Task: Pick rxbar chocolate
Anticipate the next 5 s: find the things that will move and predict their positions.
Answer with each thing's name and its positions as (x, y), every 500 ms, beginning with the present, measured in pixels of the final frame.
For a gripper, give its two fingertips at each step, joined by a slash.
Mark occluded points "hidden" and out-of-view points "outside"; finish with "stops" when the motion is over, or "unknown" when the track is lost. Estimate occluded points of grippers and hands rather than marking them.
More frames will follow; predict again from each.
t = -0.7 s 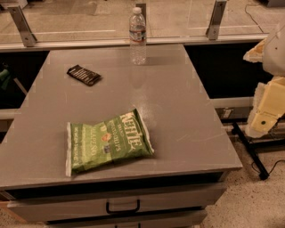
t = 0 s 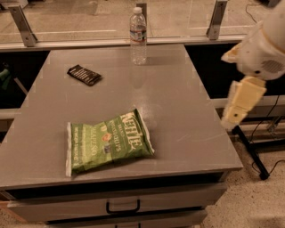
robot gripper: (226, 127)/(222, 58) (186, 114)/(185, 56) (147, 100)/(148, 54) (141, 100)/(145, 54) (121, 96)/(130, 52) (100, 90)/(114, 51) (86, 88)/(103, 53) (77, 88)/(96, 57) (77, 86)/(92, 63) (79, 83)/(88, 68) (80, 81)/(86, 71)

